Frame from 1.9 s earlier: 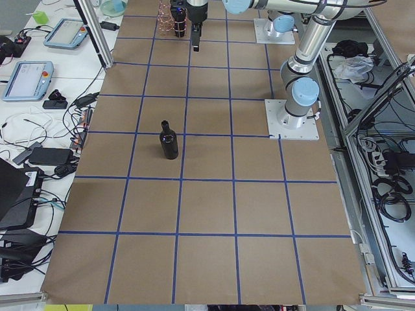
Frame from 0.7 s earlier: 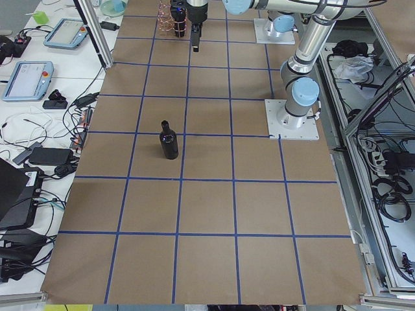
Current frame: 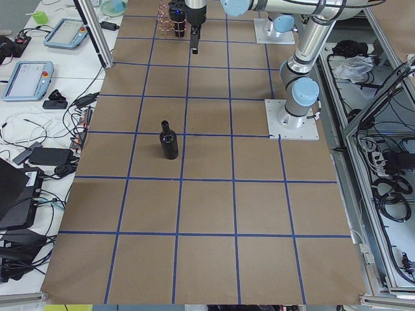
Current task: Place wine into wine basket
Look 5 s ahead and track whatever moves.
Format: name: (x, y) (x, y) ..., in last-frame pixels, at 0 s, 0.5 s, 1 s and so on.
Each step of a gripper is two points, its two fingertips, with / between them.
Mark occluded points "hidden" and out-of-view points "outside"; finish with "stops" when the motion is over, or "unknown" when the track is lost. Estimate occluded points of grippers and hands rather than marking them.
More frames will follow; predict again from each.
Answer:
robot's left gripper: (195, 54)/(198, 40) (194, 57)/(196, 43) (186, 73)/(189, 58) (172, 95)/(177, 80) (164, 117)/(171, 101) (161, 128)/(167, 112) (159, 132)/(164, 116) (160, 133)/(163, 120) (160, 134)/(163, 121) stops

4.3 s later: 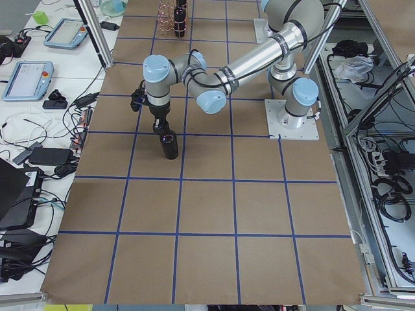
dark wine bottle: (169, 142) (169, 141) (170, 141) (170, 141) (168, 120) (169, 97) (178, 73) (194, 65) (202, 65) (207, 65) (211, 66)
robot's left gripper: (161, 134)/(163, 122) (161, 134)/(164, 124) (162, 133)/(164, 125) (164, 131)/(166, 126) (164, 120)/(165, 115) (163, 83)/(164, 78) (175, 60)/(175, 56) (192, 53)/(191, 49) (200, 54)/(200, 50) (206, 55)/(206, 51) (208, 54)/(208, 51)

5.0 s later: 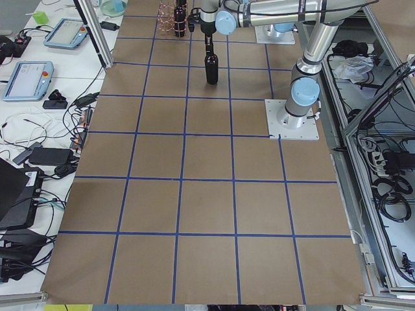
robot's left gripper: (208, 54)/(208, 51) (210, 55)/(210, 51) (209, 55)/(209, 50) (209, 44)/(209, 33) (198, 47)/(197, 34) (188, 55)/(188, 40) (192, 60)/(191, 45) (196, 61)/(194, 46) stops
robot's right gripper: outside outside outside outside outside outside (203, 18)/(206, 9) (210, 37)/(212, 27) (210, 48)/(211, 37) (208, 50)/(209, 40) (209, 50)/(209, 43)

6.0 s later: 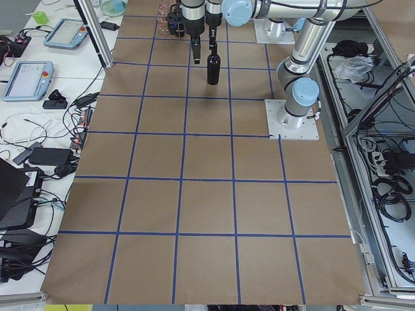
dark wine bottle: (213, 65) (214, 65) (214, 65) (214, 65) (214, 65) (213, 65) (213, 65) (213, 65) (211, 50) (209, 29) (206, 9)
robot's left gripper: (197, 63)/(196, 49) (198, 63)/(196, 49) (202, 62)/(201, 48) (204, 65)/(202, 51) (204, 65)/(202, 51) (204, 65)/(202, 52) (205, 67)/(203, 54) (205, 66)/(203, 53) (203, 62)/(202, 48) (202, 55)/(202, 42) (202, 48)/(204, 35)
robot's right gripper: (211, 49)/(212, 42) (212, 50)/(212, 43) (212, 49)/(212, 44) (212, 48)/(212, 45) (212, 48)/(212, 44) (214, 51)/(214, 43) (214, 52)/(214, 46) (214, 51)/(214, 47) (213, 42)/(213, 38) (212, 10)/(211, 7) outside

